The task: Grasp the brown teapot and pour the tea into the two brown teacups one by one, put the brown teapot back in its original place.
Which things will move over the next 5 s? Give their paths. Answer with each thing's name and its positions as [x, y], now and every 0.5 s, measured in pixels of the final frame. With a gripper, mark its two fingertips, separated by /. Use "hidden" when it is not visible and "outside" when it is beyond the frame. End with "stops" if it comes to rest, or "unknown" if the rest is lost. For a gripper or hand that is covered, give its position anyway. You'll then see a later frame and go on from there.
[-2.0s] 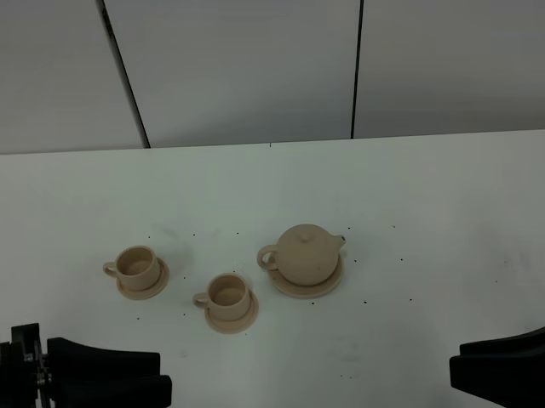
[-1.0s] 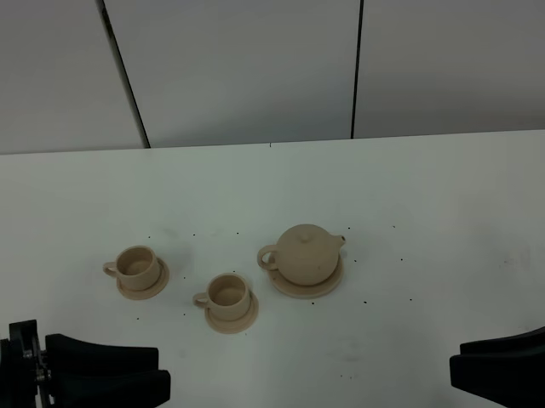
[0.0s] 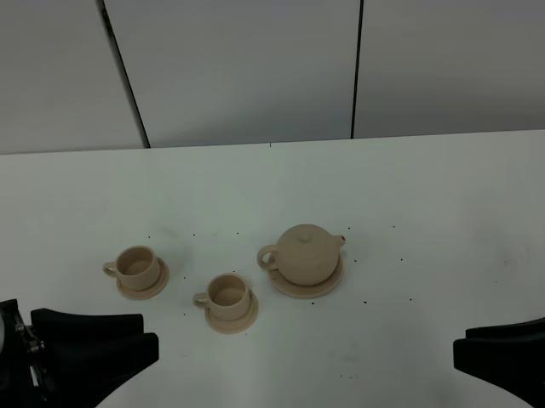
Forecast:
right gripper: [455, 354]/[467, 337] [461, 326]/[475, 313] [468, 298]/[484, 288] [474, 270]/[493, 263] [472, 258]/[492, 253] [471, 253]/[492, 249] [454, 259]/[474, 253] [420, 269]/[439, 261] [385, 271]/[405, 261] [355, 258]/[375, 247] [321, 235]/[337, 224]

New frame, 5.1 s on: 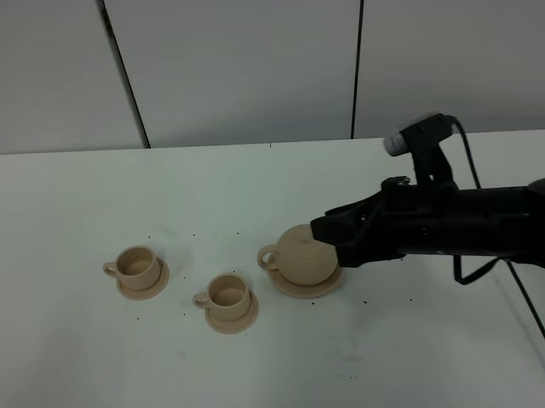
right gripper: [312, 229]/[326, 218] [290, 217]/[304, 209] [248, 215]/[266, 207] [232, 216]/[251, 201] [222, 220]/[242, 199] [232, 231]/[249, 208] [237, 238]/[254, 213] [238, 248]/[255, 224] [235, 239]/[251, 219] [242, 247]/[258, 226] [247, 253]/[264, 232]

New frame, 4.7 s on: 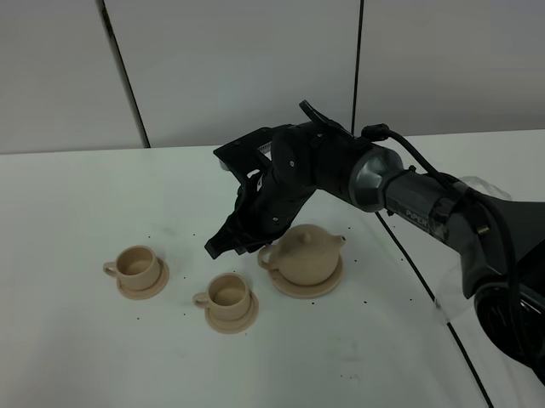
right gripper: [243, 251]/[260, 229] [249, 255]/[266, 234] [252, 258]/[269, 236] [256, 263]/[274, 240] [261, 267]/[280, 244] [266, 271]/[285, 247] [272, 275]/[292, 251] [279, 279]/[299, 255] [287, 284]/[307, 259] [295, 287]/[315, 262] [299, 288]/[319, 263]

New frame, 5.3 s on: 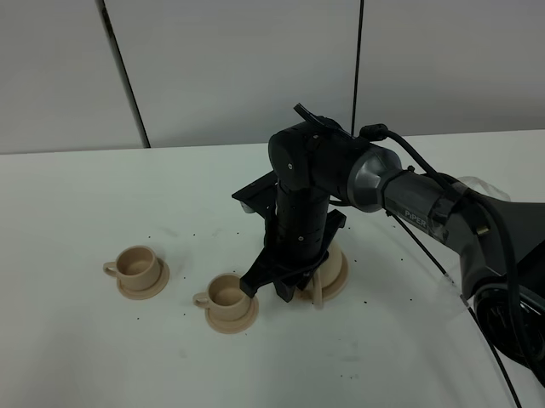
right gripper: [300, 288]/[319, 263] [298, 289]/[318, 263] [295, 282]/[316, 258] [299, 285]/[319, 260] [302, 288]/[322, 263] [306, 291]/[327, 265] [310, 299]/[329, 273] [329, 290]/[347, 264] [338, 281]/[355, 255] [347, 271]/[363, 247] [352, 267]/[367, 243]

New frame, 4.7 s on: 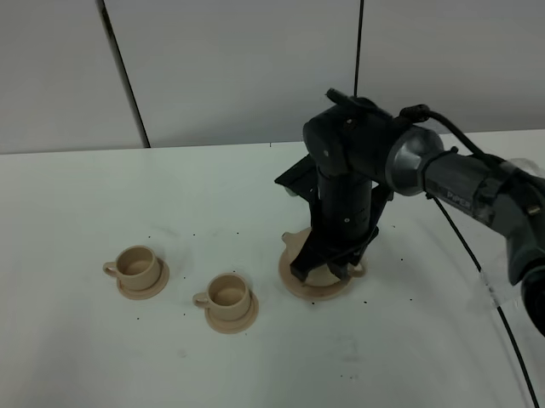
right gripper: [351, 267]/[367, 243] [353, 267]/[367, 242] [355, 266]/[367, 242] [356, 267]/[366, 242] [354, 269]/[365, 244] [354, 273]/[364, 250] [352, 274]/[362, 252] [352, 274]/[362, 254] [352, 274]/[362, 255] [353, 274]/[361, 257] [353, 271]/[359, 261]

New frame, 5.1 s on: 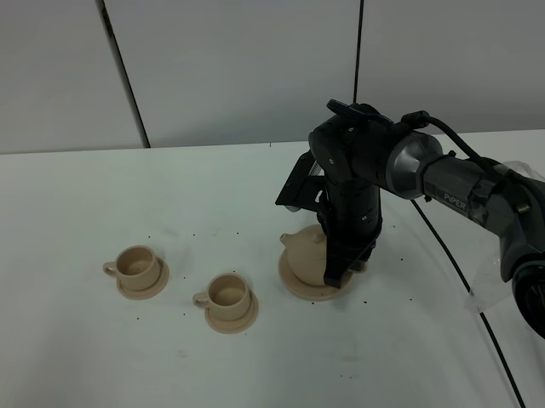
brown teapot: [318, 256] [318, 256] [318, 256] [318, 256] [317, 255] [316, 253] [313, 249] [294, 233] [257, 239] [249, 245] [256, 242]
right gripper: [353, 270]/[359, 262] [353, 270]/[358, 262] [353, 270]/[357, 263] [352, 270]/[357, 263] [351, 269]/[356, 262] [350, 266]/[354, 259] [346, 261]/[350, 255] [330, 247]/[334, 240] [300, 251]/[304, 245] [295, 252]/[298, 246] [303, 246]/[305, 239]

